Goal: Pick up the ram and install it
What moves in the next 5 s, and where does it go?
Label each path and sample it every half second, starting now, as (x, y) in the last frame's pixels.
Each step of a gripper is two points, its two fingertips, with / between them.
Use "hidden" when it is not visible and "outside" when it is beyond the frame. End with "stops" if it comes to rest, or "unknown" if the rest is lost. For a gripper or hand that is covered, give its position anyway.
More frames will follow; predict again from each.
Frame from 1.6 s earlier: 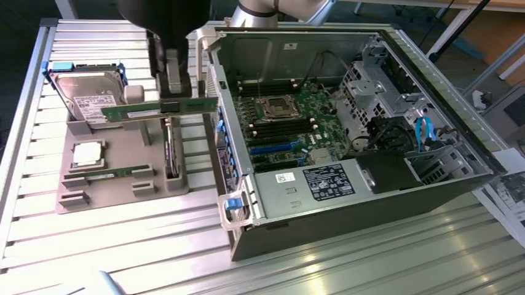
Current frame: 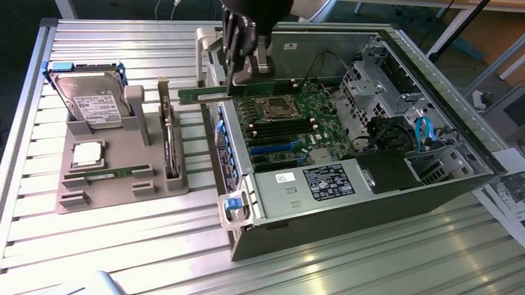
green RAM stick: (226, 93) (246, 89) (265, 86) (283, 84) (299, 83) (314, 81) (327, 81) (345, 80) stops
black robot gripper: (236, 95)/(235, 90) (255, 91)/(255, 87) (275, 88)/(274, 83) (292, 85)/(291, 81) (309, 85)/(308, 80) (325, 83)/(324, 79) (339, 82)/(337, 78) (357, 81)/(356, 77) stops

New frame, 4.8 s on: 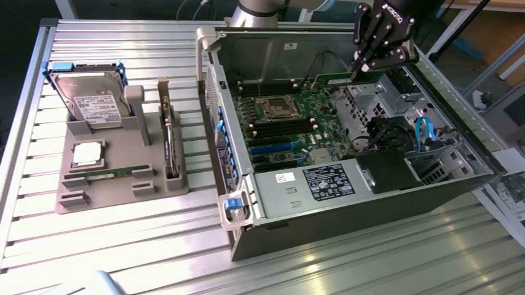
green RAM stick: (348, 79) (341, 83) (332, 87) (324, 91) (317, 96) (312, 100) (308, 103) (304, 106) (299, 109) (296, 110) (295, 113)
black robot gripper: (360, 81)/(358, 77) (353, 85)/(351, 81) (344, 89)/(342, 85) (334, 94)/(333, 89) (328, 98)/(326, 94) (323, 102)/(321, 98) (318, 104)/(317, 100) (314, 107)/(312, 103) (309, 109)/(308, 106) (306, 112)/(304, 108) (305, 114)/(303, 111)

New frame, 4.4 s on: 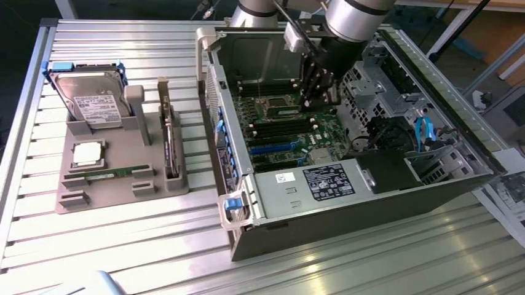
green RAM stick: (296, 110) (295, 113) (293, 115) (290, 118) (289, 121) (287, 124) stops
black robot gripper: (306, 111)/(304, 107) (305, 114)/(303, 110) (302, 117)/(301, 113) (299, 120)/(298, 116) (298, 122)/(296, 119) (296, 125)/(295, 121) stops

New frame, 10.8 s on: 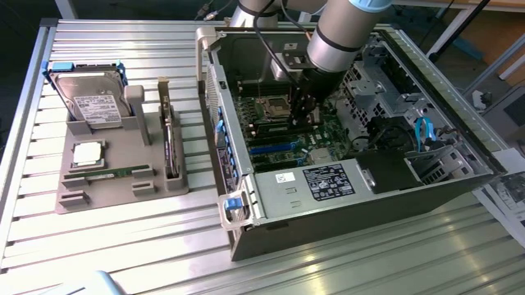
black robot gripper: (294, 129)/(294, 125) (294, 129)/(294, 125) (296, 131)/(292, 122) (297, 130)/(292, 119) (298, 127)/(293, 116) (300, 122)/(295, 111) (302, 117)/(297, 107) (304, 112)/(299, 102) (307, 108)/(301, 97) (309, 103)/(303, 93) (312, 99)/(306, 89)

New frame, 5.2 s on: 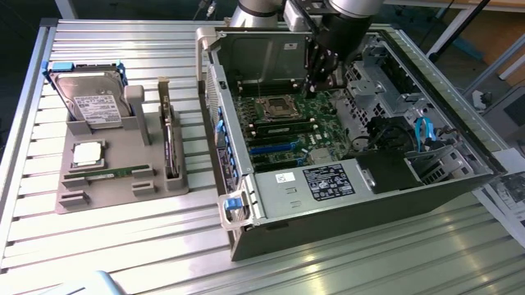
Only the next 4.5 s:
black robot gripper: (313, 97)/(307, 87) (313, 97)/(307, 87) (318, 96)/(314, 89) (330, 96)/(328, 91) (335, 96)/(334, 92) (337, 96)/(335, 92) (335, 97)/(333, 93) (330, 100)/(328, 96) (326, 104)/(324, 100) (324, 108)/(322, 104)

